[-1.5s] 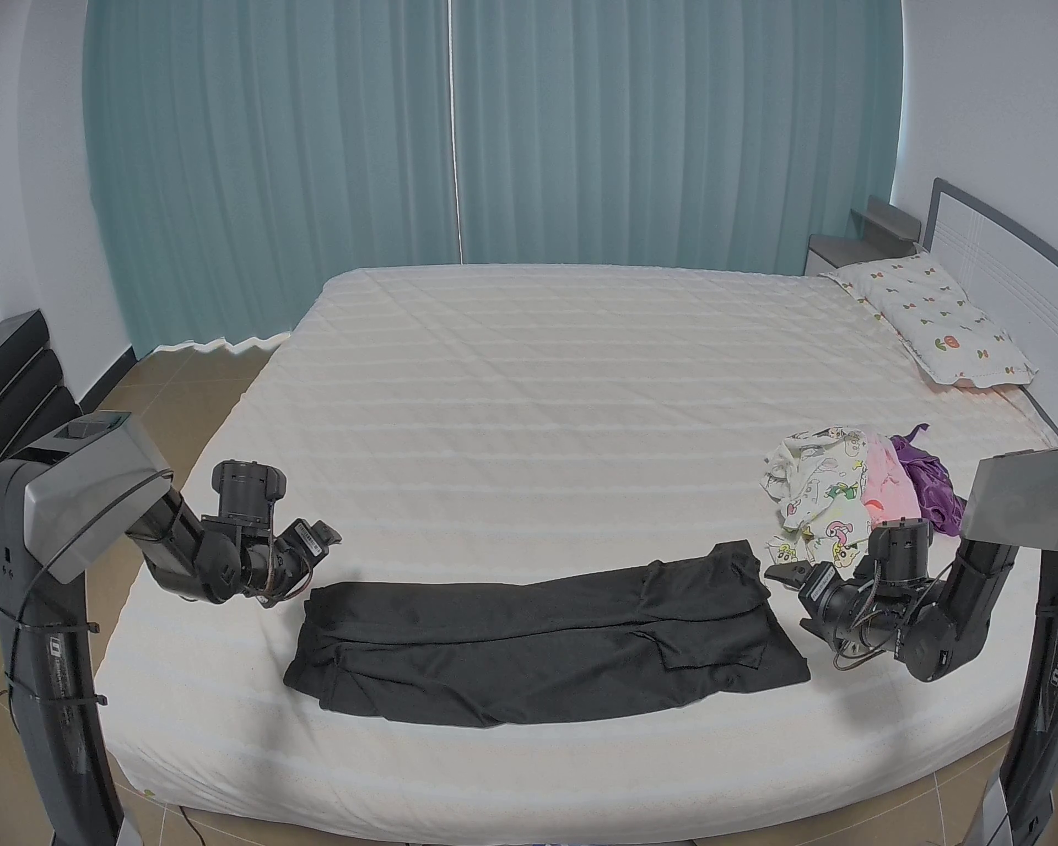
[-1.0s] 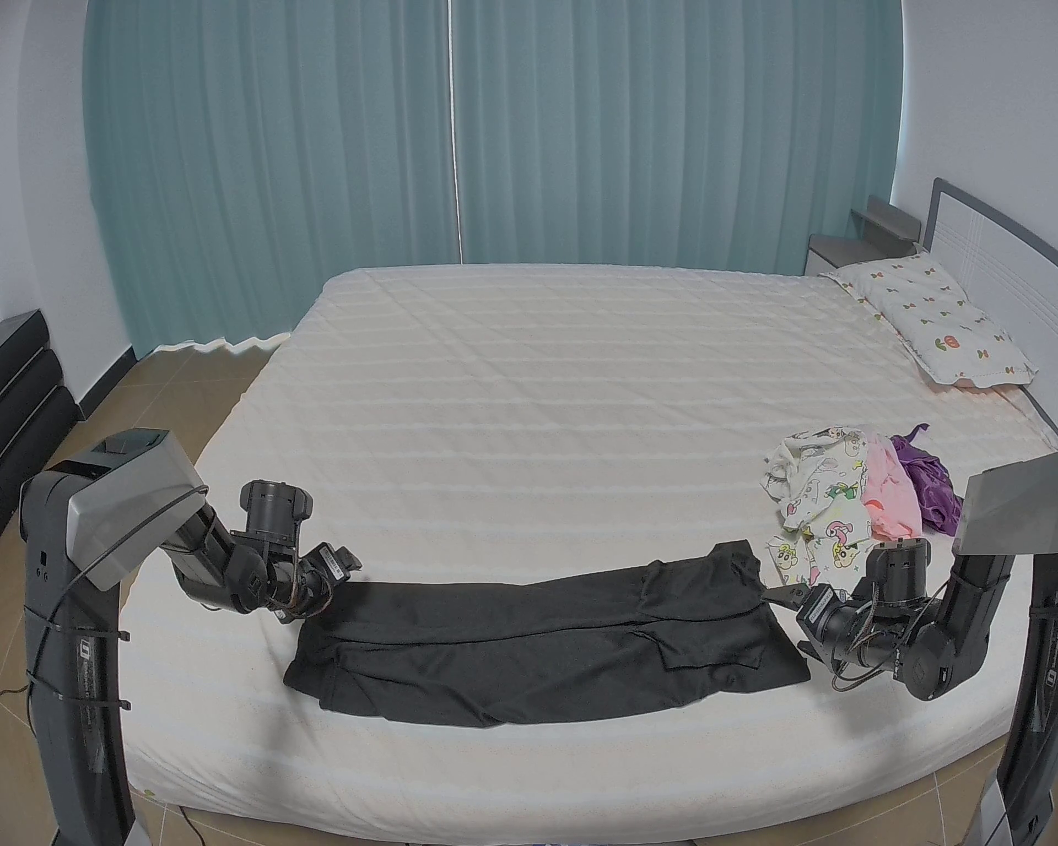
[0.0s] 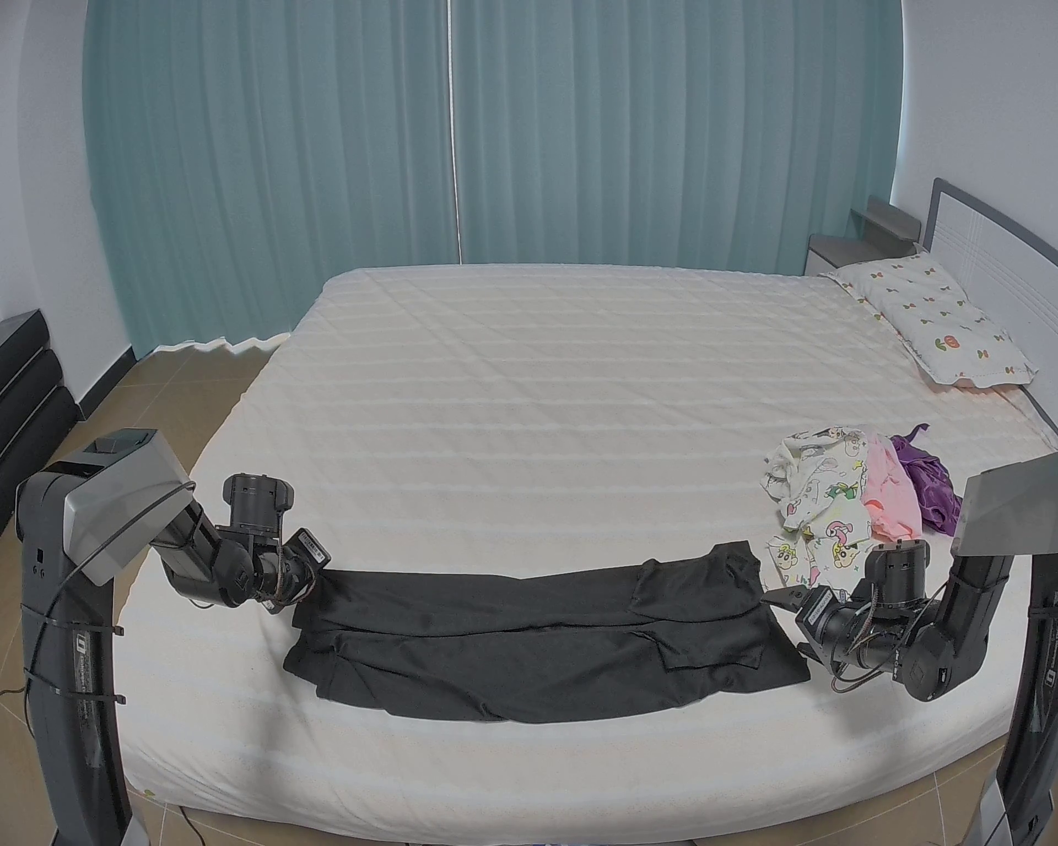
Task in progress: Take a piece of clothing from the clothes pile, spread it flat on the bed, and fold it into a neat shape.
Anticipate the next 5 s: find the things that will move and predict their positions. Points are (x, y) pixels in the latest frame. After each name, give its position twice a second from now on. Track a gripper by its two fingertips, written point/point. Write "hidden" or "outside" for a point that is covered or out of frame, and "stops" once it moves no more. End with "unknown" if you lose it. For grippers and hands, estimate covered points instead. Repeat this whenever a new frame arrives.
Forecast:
black trousers: (550, 638) (550, 638) (550, 638) (550, 638) (550, 638) (542, 642) (535, 647) stops
robot's left gripper: (310, 573)/(316, 567) (285, 593)/(328, 542) (282, 673)/(334, 630) (297, 690)/(358, 659) (322, 685)/(326, 684) (298, 697)/(301, 696) (284, 728)/(288, 728) (247, 720)/(312, 701) (246, 647)/(308, 618) (267, 658)/(330, 640) (280, 674)/(339, 659)

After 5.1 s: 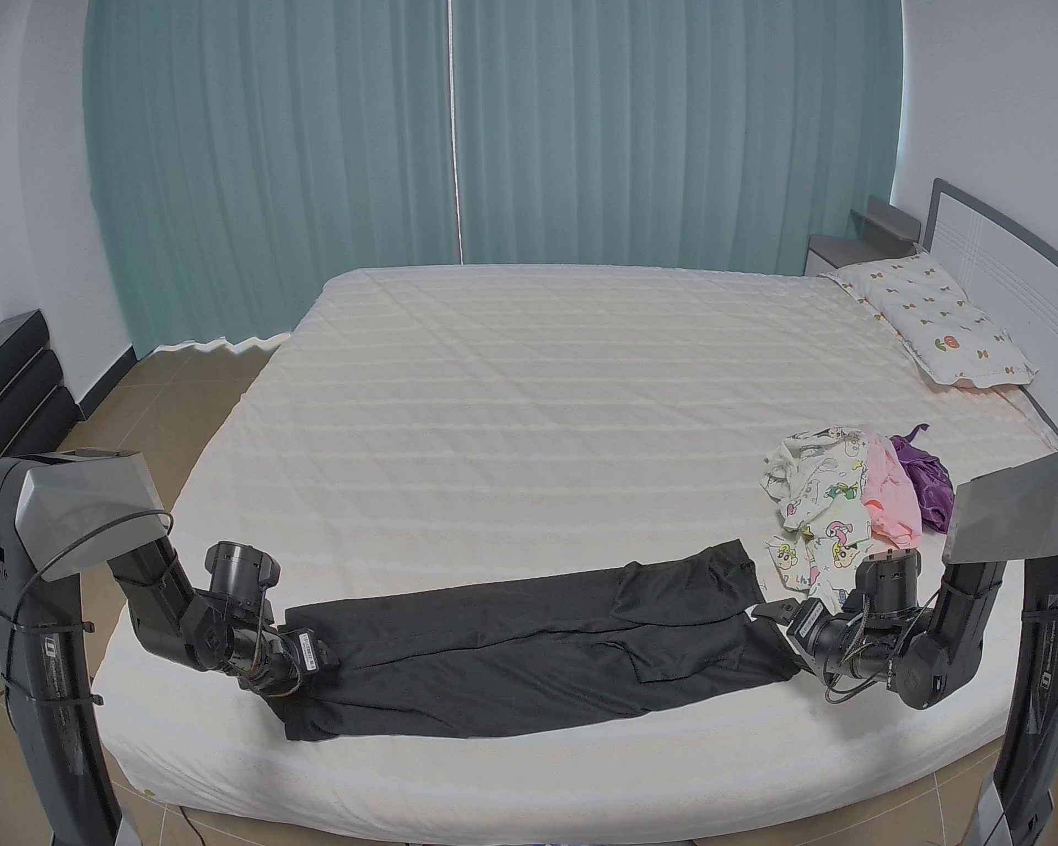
black trousers: (531, 649) (527, 649) (522, 648) (518, 644) (514, 639) (514, 636) (516, 633) (514, 633) (510, 638) (519, 638) (519, 638)
robot's left gripper: (289, 673)/(331, 663) (293, 666)/(298, 665) (251, 643)/(256, 642) (268, 634)/(273, 633) (270, 634)/(275, 633) (272, 620)/(277, 618) (273, 624)/(277, 622) (275, 629)/(280, 628) (281, 628)/(287, 627) (320, 617)/(326, 615) (335, 620)/(341, 618)

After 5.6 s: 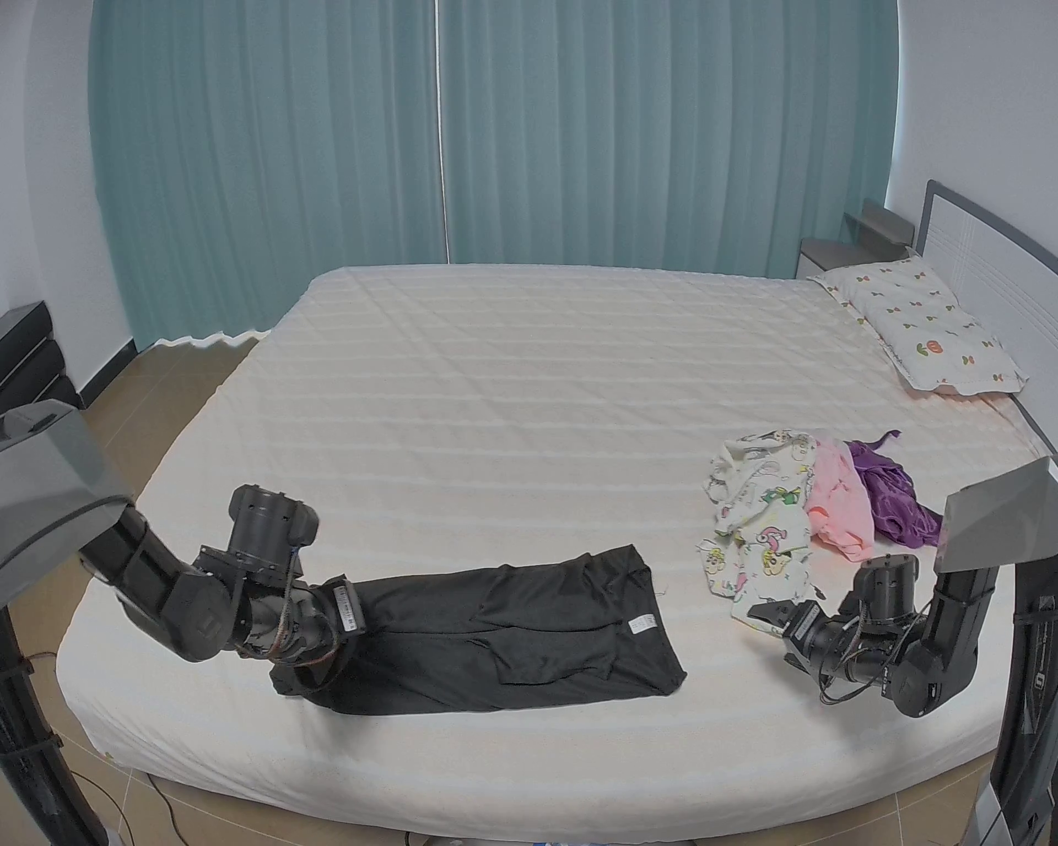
black trousers: (481, 639) (463, 641) (474, 603) (477, 598) (463, 595) (442, 594) (437, 596) (432, 598) (454, 599) (482, 599) (518, 600)
robot's left gripper: (347, 618)/(353, 617) (349, 632)/(355, 630) (352, 621)/(357, 619) (375, 577)/(381, 574) (428, 576)/(434, 573) (456, 558)/(462, 555) (464, 566)/(500, 551) (445, 562)/(513, 518) (370, 607)/(433, 558) (316, 620)/(365, 562) (300, 613)/(343, 551)
robot's right gripper: (755, 607)/(790, 651) (755, 606)/(790, 651) (755, 606)/(790, 651) (755, 606)/(790, 651) (755, 606)/(790, 651) (755, 607)/(790, 651) (755, 607)/(790, 652) (755, 607)/(790, 652) (754, 609)/(789, 653) (752, 602)/(787, 646) (682, 575)/(733, 610)

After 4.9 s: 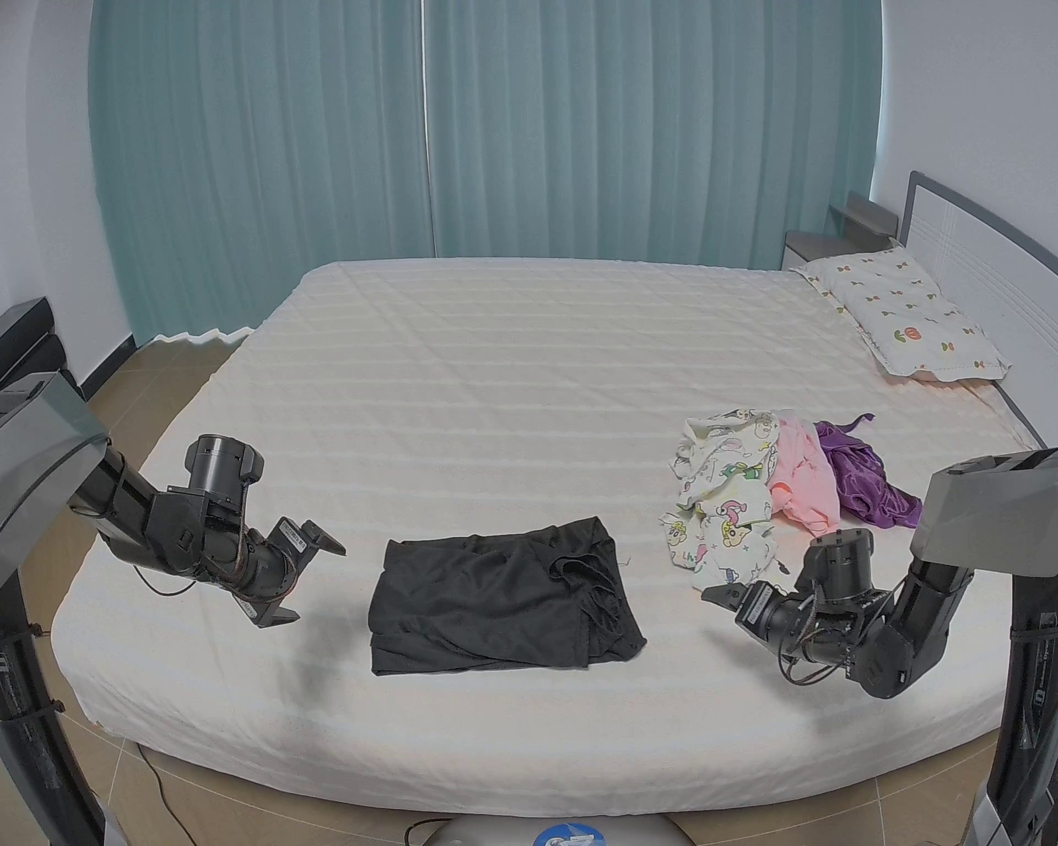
black trousers: (504, 600) (572, 601) (597, 611) (597, 611) (597, 611) (598, 611) stops
robot's right gripper: (700, 585)/(748, 622) (612, 542)/(674, 571) (625, 550)/(691, 567) (645, 545)/(710, 560) (651, 534)/(710, 549) (690, 509)/(693, 510) (686, 505)/(706, 516) (684, 540)/(739, 566) (671, 582)/(729, 599) (667, 596)/(724, 612) (662, 608)/(719, 619)

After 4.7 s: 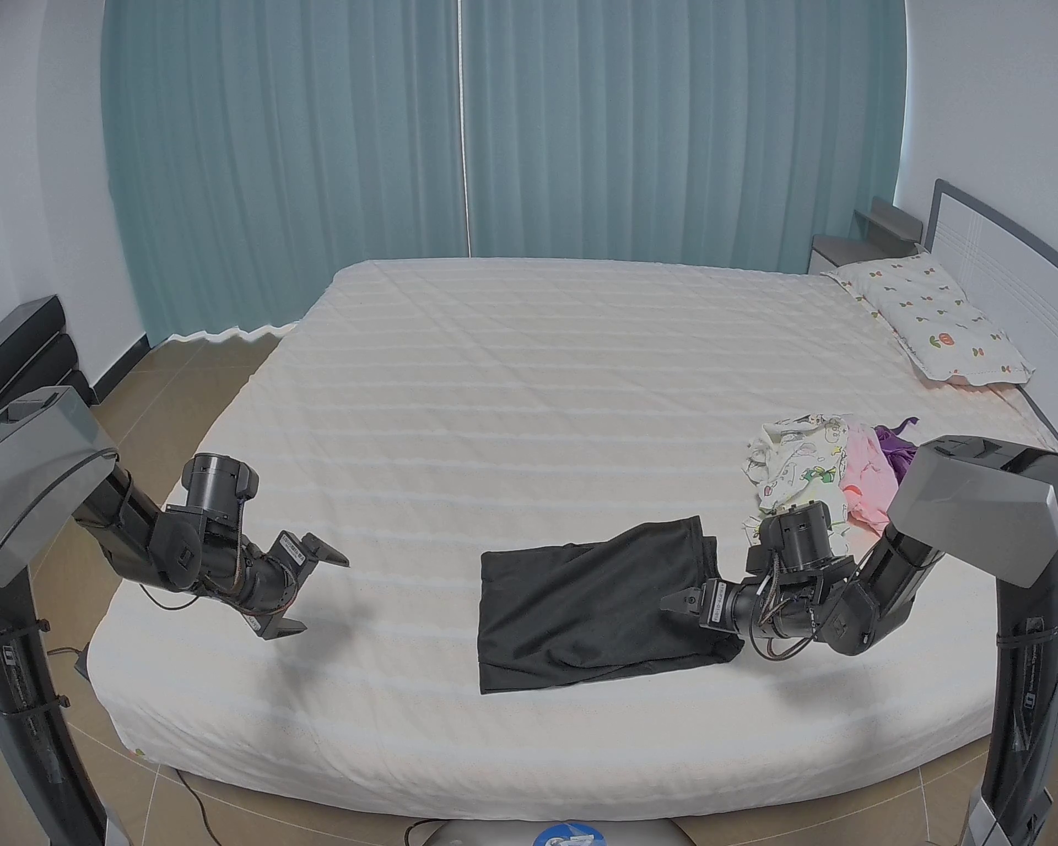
robot's right gripper: (665, 599)/(723, 613) (674, 619)/(712, 624) (716, 631)/(719, 631) (739, 644)/(742, 645) (710, 595)/(765, 607) (679, 527)/(730, 551) (698, 528)/(701, 530) (711, 528)/(713, 529) (713, 528)/(721, 534) (696, 540)/(742, 563) (686, 584)/(733, 594)

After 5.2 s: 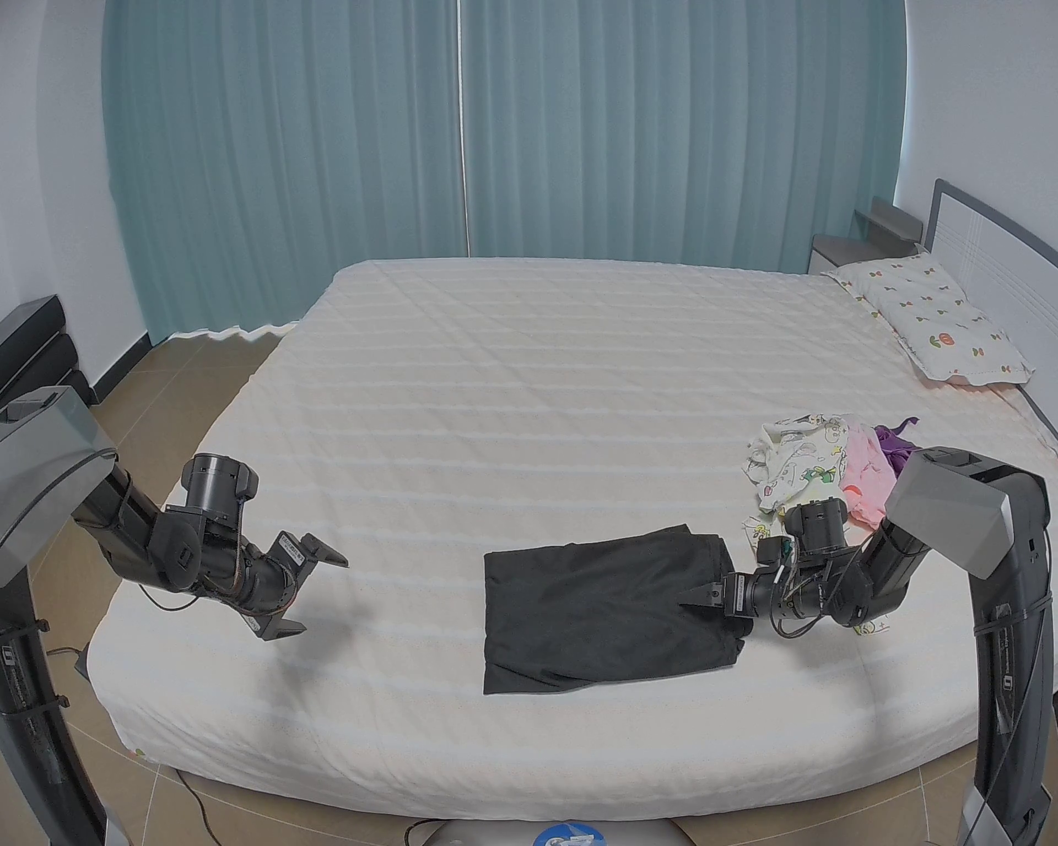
black trousers: (612, 611) (608, 613) (632, 618) (655, 622) (673, 628) (677, 629) (688, 614) (695, 600) (691, 598) (692, 606) (694, 611)
robot's right gripper: (680, 593)/(727, 598) (682, 603)/(690, 603) (710, 611)/(715, 612) (748, 617)/(753, 618) (773, 623)/(778, 624) (766, 627)/(771, 627) (778, 618)/(783, 619) (783, 599)/(788, 600) (783, 595)/(787, 596) (767, 591)/(789, 595) (773, 556)/(812, 583)

